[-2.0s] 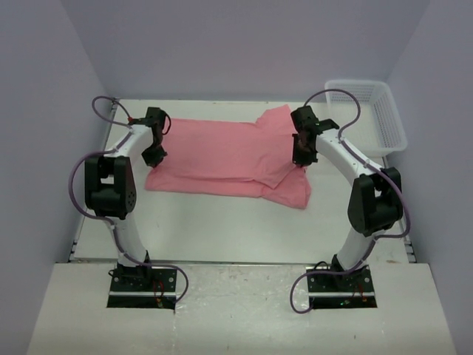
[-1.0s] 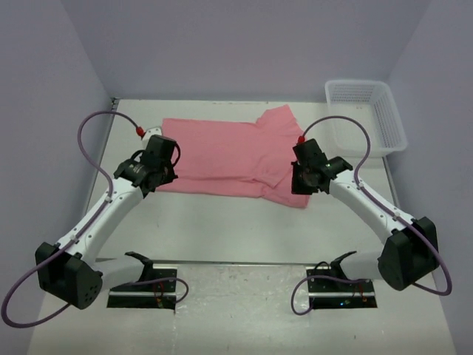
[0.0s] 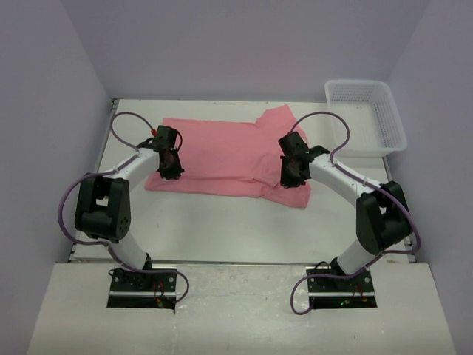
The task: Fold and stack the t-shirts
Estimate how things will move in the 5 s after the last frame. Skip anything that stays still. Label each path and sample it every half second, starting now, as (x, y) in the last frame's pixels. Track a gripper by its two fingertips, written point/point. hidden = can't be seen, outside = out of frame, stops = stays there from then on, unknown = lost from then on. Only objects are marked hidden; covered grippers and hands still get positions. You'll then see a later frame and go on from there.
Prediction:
pink t-shirt: (232, 158) (232, 158) (224, 159) (224, 159) (223, 160) (224, 165) stops
robot's left gripper: (178, 178)/(178, 178) (172, 182)/(172, 182) (162, 180)/(162, 180) (161, 181)/(161, 181) (158, 182)/(158, 182) (155, 183)/(155, 183) (152, 183)/(152, 183) (156, 177)/(156, 177) (161, 172)/(161, 172) stops
robot's right gripper: (285, 186)/(285, 186) (286, 180)/(286, 180) (287, 184)/(287, 184) (283, 196)/(283, 196) (286, 204)/(286, 204) (293, 211)/(293, 211) (283, 193)/(301, 198) (256, 191)/(266, 192) (251, 193)/(261, 193) (251, 198)/(259, 198) (254, 195)/(254, 195)

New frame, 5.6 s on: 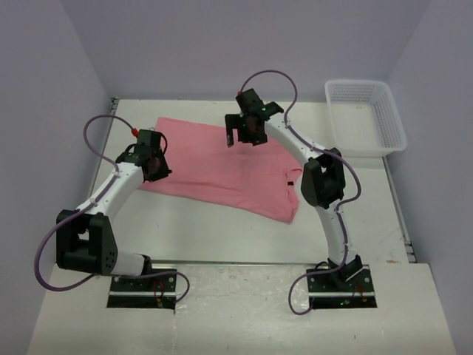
pink t-shirt: (222, 166) (222, 166) (222, 166) (222, 166) (221, 170) (220, 178) (219, 187) (219, 198) stops
robot's left gripper: (165, 175)/(165, 175) (167, 175)/(167, 175) (176, 181)/(176, 181) (177, 175)/(177, 175) (176, 176)/(176, 176) (169, 192)/(169, 192) (160, 210)/(160, 210) (156, 217)/(156, 217) (157, 191)/(157, 191) (169, 193)/(169, 193) (170, 179)/(170, 179)
robot's right gripper: (230, 146)/(253, 145) (269, 179)/(269, 179) (256, 191)/(256, 191) (253, 197)/(253, 197) (252, 199)/(252, 199) (257, 206)/(257, 206) (258, 226)/(258, 226) (254, 237)/(254, 237) (252, 227)/(254, 227) (235, 217)/(235, 217) (211, 214)/(211, 214)

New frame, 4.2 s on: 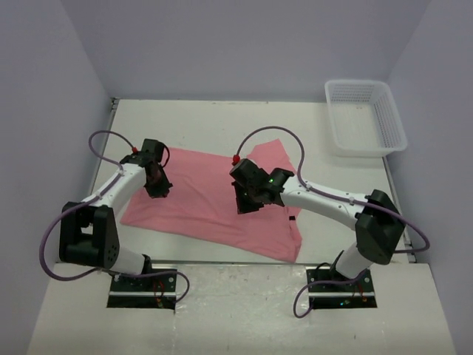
pink t-shirt: (219, 200) (219, 200) (219, 200) (219, 200) (217, 204) (216, 207) stops
robot's left gripper: (165, 195)/(165, 195) (171, 184)/(171, 184) (168, 173)/(168, 173) (163, 169)/(163, 169) (160, 169)/(160, 169) (157, 172)/(157, 172) (154, 154)/(155, 153) (157, 159)/(157, 158) (159, 157)/(159, 157) (161, 154)/(161, 154) (160, 147)/(161, 147)
robot's right gripper: (239, 212)/(239, 212) (224, 219)/(224, 219) (207, 219)/(207, 219) (201, 230)/(201, 230) (196, 245)/(196, 245) (199, 250)/(200, 249) (215, 169)/(238, 164) (255, 156)/(276, 153) (261, 141)/(278, 140) (263, 153)/(276, 152) (267, 156)/(273, 156)

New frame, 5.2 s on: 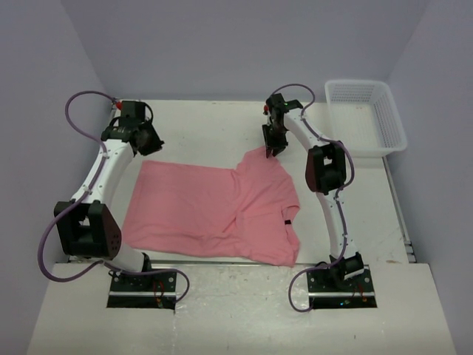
robot's left gripper: (160, 148)/(160, 147) (159, 157)/(160, 156) (160, 163)/(160, 163) (160, 162)/(160, 162) (160, 163)/(161, 162) (161, 163)/(161, 162) (162, 164)/(162, 164) (162, 163)/(163, 163) (163, 165)/(163, 164) (149, 168)/(161, 163) (141, 161)/(151, 156)
robot's right gripper: (268, 157)/(273, 156) (270, 154)/(270, 154) (274, 158)/(274, 158) (259, 188)/(259, 188) (257, 192)/(265, 190) (259, 186)/(269, 185) (259, 178)/(271, 180) (261, 185)/(271, 188) (264, 186)/(267, 187) (265, 179)/(265, 179) (262, 178)/(262, 178)

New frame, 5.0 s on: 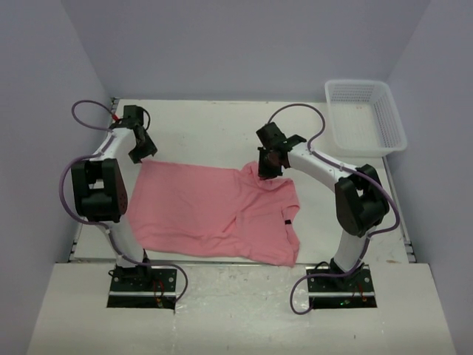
pink t-shirt: (214, 213) (214, 213) (214, 213) (214, 213) (216, 208) (220, 196) (225, 185) (224, 188) (225, 195) stops
robot's left gripper: (142, 161)/(152, 156) (139, 158)/(148, 153) (142, 164)/(149, 159) (145, 162)/(145, 162) (144, 161)/(144, 161) (140, 156)/(140, 156) (142, 151)/(142, 151) (142, 165)/(142, 165) (140, 173)/(140, 173) (135, 174)/(135, 174) (135, 182)/(135, 182)
robot's right gripper: (262, 178)/(262, 178) (263, 182)/(263, 182) (263, 182)/(263, 182) (264, 182)/(264, 182) (290, 154)/(291, 154) (287, 129)/(287, 129) (283, 122)/(283, 122) (289, 144)/(289, 144) (292, 157)/(292, 157) (297, 162)/(297, 162) (298, 170)/(299, 170)

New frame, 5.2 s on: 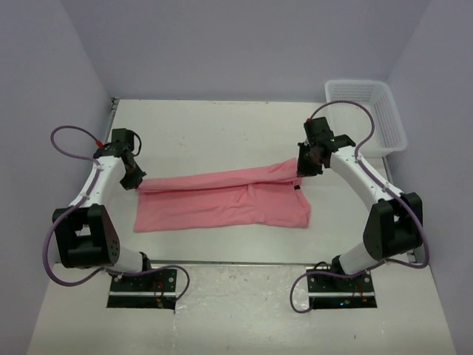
robot's left gripper: (136, 186)/(136, 186) (136, 183)/(154, 171) (173, 177)/(173, 177) (177, 175)/(177, 175) (177, 174)/(177, 174) (178, 175)/(178, 175) (177, 179)/(177, 179) stops
robot's right gripper: (299, 175)/(299, 175) (278, 165)/(303, 167) (257, 168)/(275, 168) (260, 172)/(271, 172) (260, 180)/(269, 180) (262, 180)/(263, 180) (260, 208)/(272, 207) (252, 202)/(265, 201) (260, 197)/(269, 196) (267, 200)/(269, 200) (268, 200)/(268, 200)

